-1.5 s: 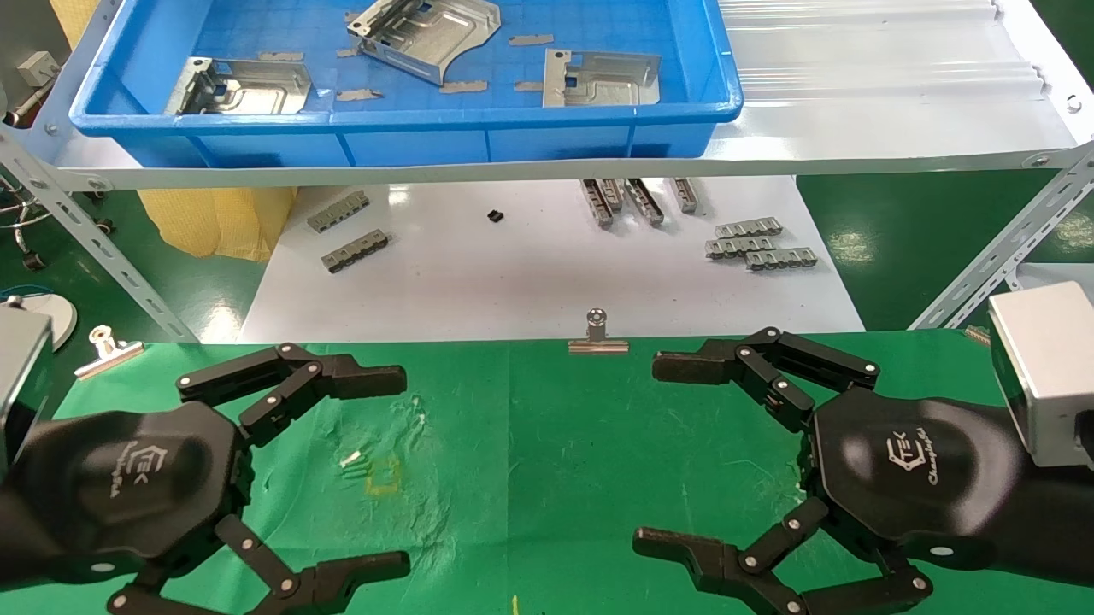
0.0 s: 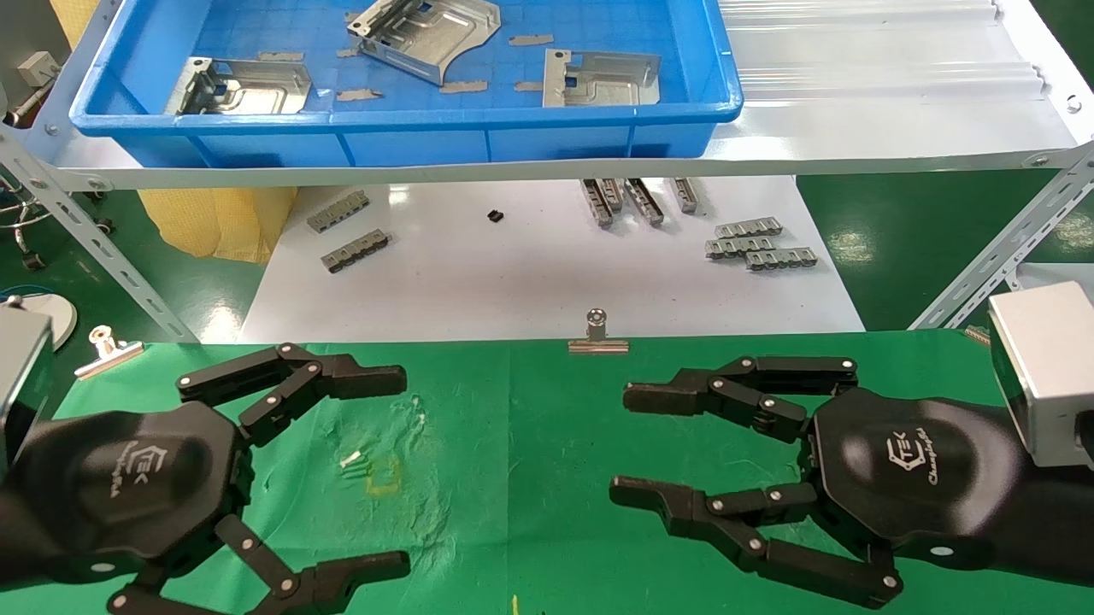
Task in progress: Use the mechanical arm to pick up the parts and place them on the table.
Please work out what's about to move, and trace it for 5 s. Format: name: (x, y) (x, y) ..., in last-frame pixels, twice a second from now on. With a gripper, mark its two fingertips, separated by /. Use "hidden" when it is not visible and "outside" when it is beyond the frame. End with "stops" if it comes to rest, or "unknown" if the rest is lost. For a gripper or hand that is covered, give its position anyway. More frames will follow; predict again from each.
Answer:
stamped metal plate with curved notch: (426, 32) (426, 32) (426, 32) (426, 32) (426, 32) (426, 32) (427, 31) (432, 12) (454, 12) (439, 88) (398, 259)
left gripper: (405, 379)/(408, 564) (409, 292)/(424, 455) (417, 73)/(462, 184) (416, 6)/(452, 33) (417, 0)/(444, 17) (414, 0)/(436, 25) (400, 4)/(412, 17) (398, 2)/(405, 5) (427, 0)/(434, 0) (450, 35)/(455, 43) (410, 194)/(413, 206)
right gripper: (624, 396)/(610, 490) (615, 419)/(609, 460) (614, 430)/(612, 448) stops

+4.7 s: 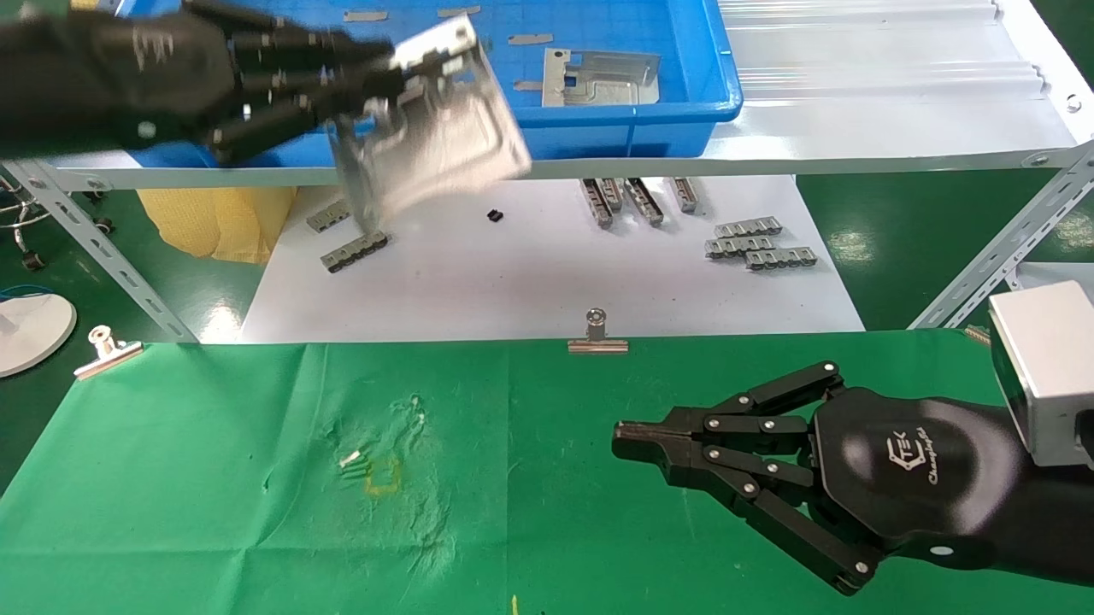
stamped metal plate with curved notch: (429, 125) (378, 345) (374, 464) (376, 483) stops
left gripper: (456, 53)/(462, 65) (383, 285)/(385, 295) (377, 404)/(378, 425) (380, 406)/(377, 448) (380, 386)/(373, 450) (380, 366)/(369, 453) (386, 353)/(389, 450) (393, 341)/(408, 448) (398, 352)/(411, 485) (402, 370)/(410, 533) (406, 388)/(409, 580)
right gripper: (614, 432)/(612, 446) (614, 432)/(612, 446) (614, 432)/(612, 446) (614, 432)/(612, 446) (614, 432)/(612, 446) (614, 432)/(612, 446) (626, 407)/(617, 480) (638, 381)/(621, 514) (644, 373)/(625, 526) (648, 370)/(629, 532) (652, 366)/(633, 539)

